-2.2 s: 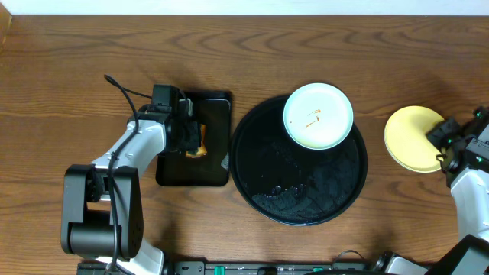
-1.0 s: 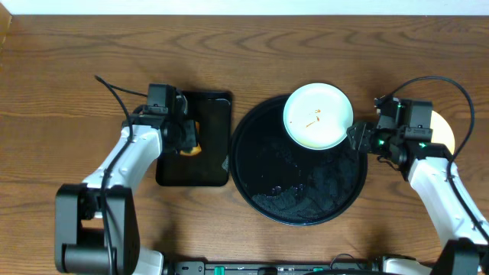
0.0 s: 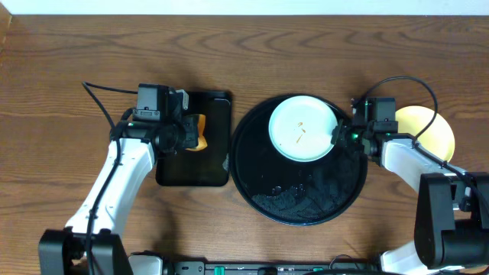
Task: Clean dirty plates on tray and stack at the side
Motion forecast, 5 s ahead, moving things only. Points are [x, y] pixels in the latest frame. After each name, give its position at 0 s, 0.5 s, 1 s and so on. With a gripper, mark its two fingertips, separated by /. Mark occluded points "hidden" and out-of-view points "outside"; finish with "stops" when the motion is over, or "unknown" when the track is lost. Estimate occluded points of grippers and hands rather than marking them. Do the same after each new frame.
pale green plate: [303, 128] [286, 153] [280, 158] [275, 161] [274, 162] [287, 151] [304, 137] [304, 128] [310, 145] [303, 156] [291, 164]
orange and green sponge: [196, 133] [244, 135] [270, 154] [274, 159] [248, 142] [227, 142] [207, 146] [204, 147] [204, 147] [232, 153] [266, 160]
robot's left gripper: [192, 133]/[194, 133] [238, 135]/[239, 135] [274, 150]/[275, 150] [275, 170]/[277, 170] [244, 148]/[246, 148] [205, 129]/[206, 129] [200, 140]/[202, 140] [201, 146]/[202, 145] [201, 146]/[203, 146] [222, 133]/[224, 133] [268, 158]/[270, 158]
robot's right gripper: [334, 132]/[334, 132] [318, 155]/[318, 155] [306, 161]/[306, 161] [306, 163]/[306, 163] [306, 164]/[306, 164] [315, 154]/[315, 154] [341, 124]/[341, 124] [331, 109]/[331, 109] [350, 134]/[350, 134] [330, 161]/[330, 161] [323, 165]/[323, 165]

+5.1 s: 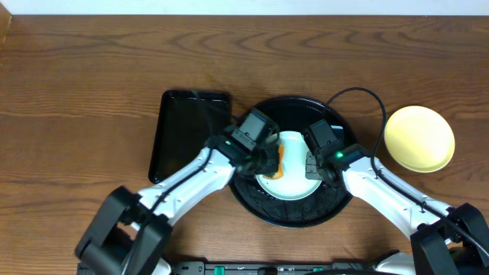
pale green plate: [289, 166] [288, 165] [286, 162] [291, 155] [313, 137] [343, 142] [336, 147] [339, 147] [339, 147] [335, 137] [337, 140]
orange and green sponge: [273, 161] [269, 169] [240, 149] [208, 139] [202, 144] [202, 148] stops
robot's left gripper: [272, 163]/[273, 163] [265, 169]/[266, 170] [239, 141]/[241, 141] [201, 130]/[203, 130] [195, 140]/[196, 140] [198, 145]/[199, 145] stops
robot's right gripper: [323, 165]/[323, 165] [322, 165]/[322, 165] [320, 166]/[320, 166] [326, 146]/[326, 146] [334, 113]/[334, 113] [335, 101]/[335, 101] [360, 128]/[369, 127] [379, 146]/[391, 150] [369, 149]/[377, 152] [372, 141]/[372, 141] [372, 120]/[372, 120]

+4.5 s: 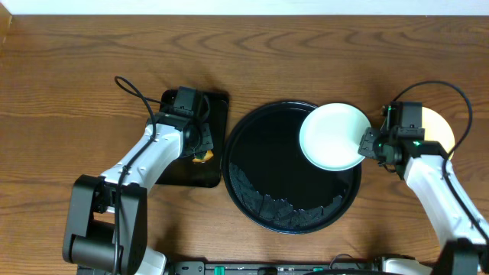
pale green plate: [335, 137] [337, 140] [337, 140] [337, 140] [335, 139] [326, 135] [323, 123] [314, 123] [311, 120] [323, 119] [357, 114]
robot's right gripper: [372, 141]/[372, 141] [372, 120]/[372, 120] [362, 133]/[375, 133] [368, 122]/[382, 122] [361, 127]/[367, 126] [356, 129]/[356, 129] [360, 108]/[360, 108] [343, 110]/[343, 110] [337, 104]/[337, 104] [341, 103]/[341, 103] [389, 118]/[389, 118]

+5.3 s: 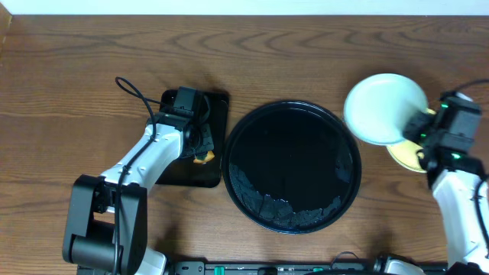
pale green plate: [385, 109] [421, 127] [420, 140] stops
round black tray: [291, 167] [291, 167] [291, 167] [291, 167] [291, 167] [304, 158] [314, 152] stops
robot's left gripper: [199, 146]/[200, 146] [199, 147]/[200, 147] [199, 148]/[200, 147] [199, 148]/[200, 147] [199, 148]/[200, 148] [199, 148]/[200, 148] [199, 148]/[200, 148] [195, 136]/[197, 136] [186, 135]/[203, 137] [190, 159]/[193, 159] [201, 169]/[202, 169]
robot's right gripper: [426, 122]/[426, 122] [451, 149]/[451, 149] [418, 130]/[421, 133] [332, 139]/[332, 139] [334, 132]/[334, 132] [351, 120]/[351, 120] [367, 117]/[368, 117] [351, 116]/[355, 116] [336, 133]/[362, 131] [333, 143]/[369, 140] [333, 147]/[370, 144]

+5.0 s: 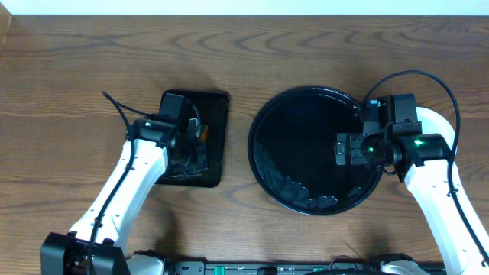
robot's left gripper: [201, 169]/[202, 169] [208, 174]/[209, 173] [210, 175]/[211, 174] [203, 162]/[208, 162] [184, 160]/[203, 158] [137, 157]/[173, 158] [130, 159]/[169, 159] stops
robot's right gripper: [333, 147]/[370, 144] [333, 148]/[370, 146] [333, 148]/[370, 146] [333, 148]/[370, 146] [334, 151]/[371, 149] [368, 146]/[416, 145] [373, 166]/[422, 165] [371, 188]/[419, 187] [379, 177]/[432, 173] [373, 150]/[423, 148] [350, 159]/[393, 154]

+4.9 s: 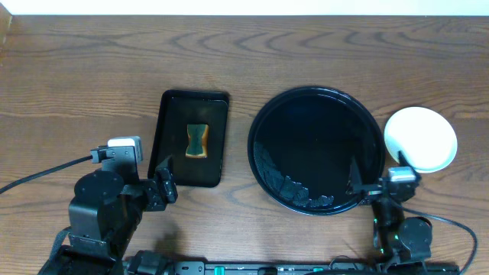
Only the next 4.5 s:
robot's left gripper: [129, 159]/[170, 159] [129, 159]/[170, 159] [129, 159]/[170, 159] [119, 172]/[159, 169] [129, 171]/[164, 166] [130, 158]/[163, 154] stops

